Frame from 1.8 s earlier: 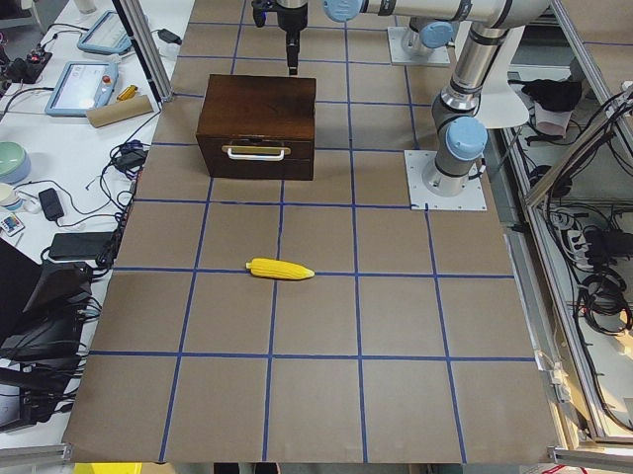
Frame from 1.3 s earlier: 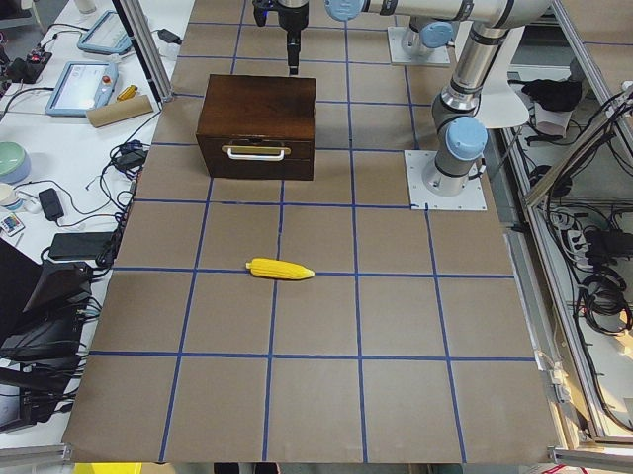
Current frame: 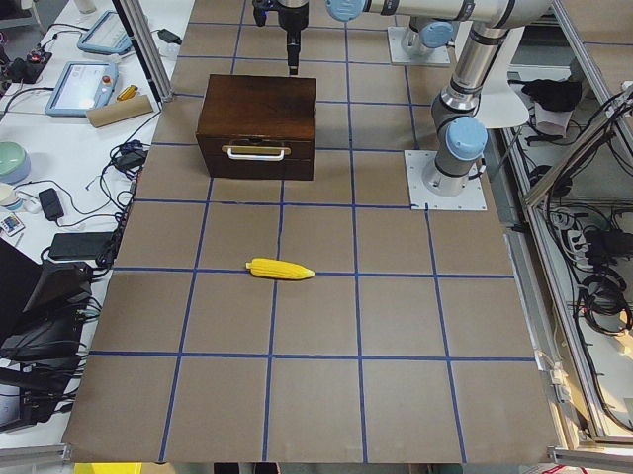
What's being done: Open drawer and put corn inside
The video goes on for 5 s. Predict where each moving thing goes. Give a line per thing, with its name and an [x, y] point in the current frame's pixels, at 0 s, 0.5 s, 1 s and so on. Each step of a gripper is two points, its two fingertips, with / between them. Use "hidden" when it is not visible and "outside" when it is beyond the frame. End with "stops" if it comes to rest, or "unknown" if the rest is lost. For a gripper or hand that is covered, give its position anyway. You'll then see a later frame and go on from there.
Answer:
robot's left gripper: [294, 75]/[295, 55] [289, 93]/[288, 71] [287, 134]/[284, 109] [285, 164]/[285, 137] [269, 194]/[269, 167] [261, 215]/[261, 188] [254, 196]/[256, 168] [252, 179]/[255, 151] [253, 179]/[256, 151] [255, 182]/[257, 154] [256, 185]/[258, 157]

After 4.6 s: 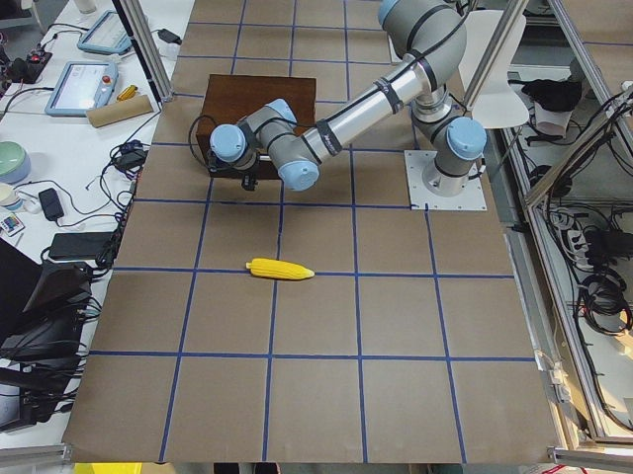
wooden drawer with white handle: [255, 154] [255, 154] [255, 154] [255, 156] [255, 158] [255, 161] [254, 164] [254, 167] stops
robot's left gripper: [255, 182]/[257, 155] [256, 185]/[258, 158] [255, 187]/[257, 159] [258, 196]/[260, 169] [259, 202]/[260, 175] [260, 209]/[261, 181] [261, 215]/[262, 186] [262, 221]/[262, 192] [263, 225]/[263, 197] [260, 223]/[259, 194] [263, 236]/[264, 207]

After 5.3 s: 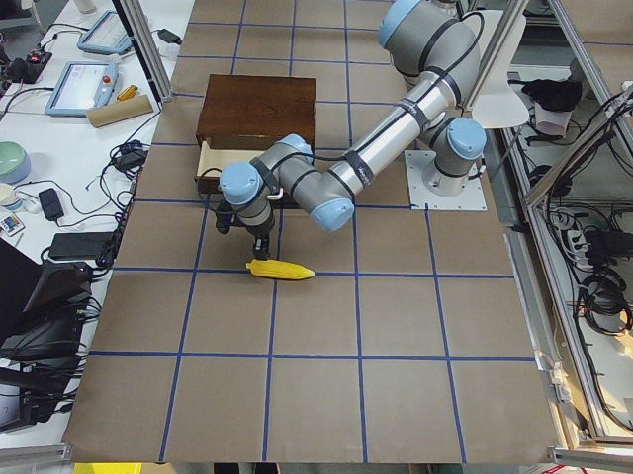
yellow corn cob: [279, 269] [279, 269] [279, 269] [279, 269] [279, 270] [279, 270] [278, 270] [278, 255] [277, 230] [273, 199] [269, 168]
robot's left gripper: [267, 254]/[271, 225] [269, 275]/[274, 247] [272, 285]/[277, 258] [271, 288]/[276, 262] [270, 287]/[275, 262] [272, 278]/[273, 272] [272, 276]/[273, 274] [271, 272]/[271, 271] [272, 239]/[272, 238] [267, 194]/[267, 193] [262, 164]/[262, 163]

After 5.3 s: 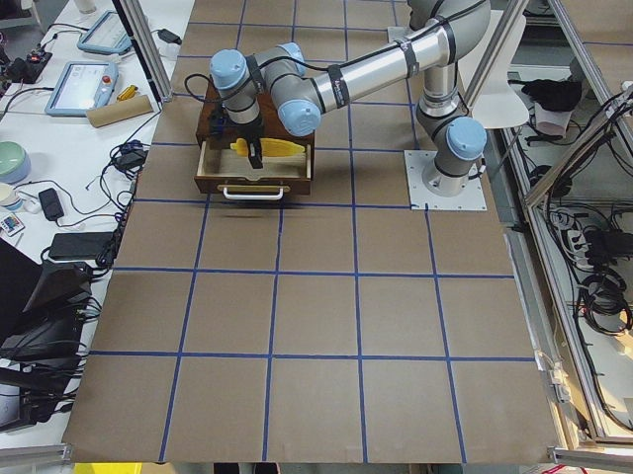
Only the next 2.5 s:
yellow corn cob: [267, 148] [264, 161] [262, 169] stops
robot's left gripper: [262, 160]/[262, 159] [262, 164]/[263, 154] [261, 164]/[263, 140] [270, 119]/[271, 97] [291, 76]/[292, 56] [302, 69]/[302, 49]

